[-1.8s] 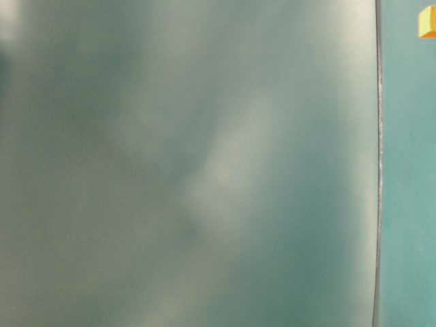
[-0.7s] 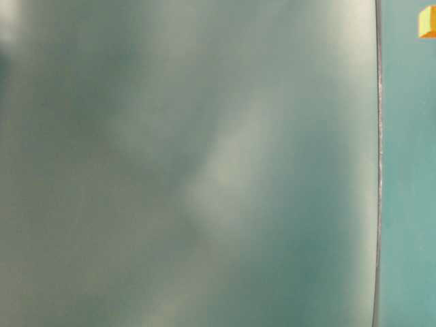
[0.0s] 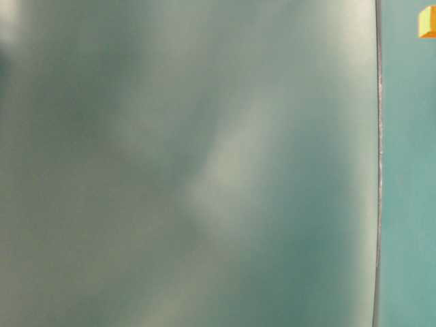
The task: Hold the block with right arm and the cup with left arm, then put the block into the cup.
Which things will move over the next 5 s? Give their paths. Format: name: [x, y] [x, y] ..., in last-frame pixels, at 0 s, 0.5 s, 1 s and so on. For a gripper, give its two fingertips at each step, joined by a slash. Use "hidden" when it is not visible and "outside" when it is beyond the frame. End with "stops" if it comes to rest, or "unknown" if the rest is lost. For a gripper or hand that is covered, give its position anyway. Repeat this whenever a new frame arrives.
yellow-orange plastic cup: hidden hidden hidden hidden hidden hidden hidden [418, 281] [417, 212] [411, 179] [409, 175]
left gripper: outside [331, 23]/[344, 16] [330, 31]/[344, 24] [328, 35]/[343, 28] [328, 35]/[342, 29] [328, 35]/[342, 29] [328, 35]/[342, 29] [360, 34]/[366, 28] [382, 36]/[385, 8] [397, 33]/[399, 1] [421, 37]/[423, 2]
right gripper: outside outside outside outside outside outside outside [435, 300]/[435, 281] [435, 215]/[435, 207] [435, 171]/[435, 173] [435, 165]/[435, 169]

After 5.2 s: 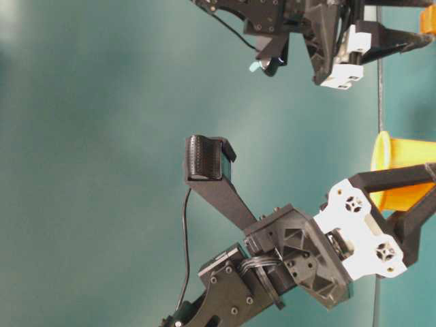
orange block: [430, 21] [425, 43] [334, 90] [302, 118] [307, 157] hidden hidden hidden hidden hidden hidden
yellow-orange plastic cup: [409, 175] [415, 182] [413, 177] [400, 162] [400, 161] [400, 161] [399, 160] stops
left gripper: [431, 39]/[432, 3] [425, 56]/[416, 28] [325, 99]/[326, 73] [291, 126]/[296, 98] [297, 166]/[302, 138] [305, 166]/[317, 144] [306, 165]/[319, 144] stops
right gripper: [435, 165]/[435, 169] [435, 180]/[435, 182] [435, 171]/[435, 175] [435, 149]/[426, 157] [435, 149]/[426, 157] [435, 149]/[426, 157] [435, 146]/[425, 154] [433, 142]/[423, 151] [435, 152]/[422, 153] stops

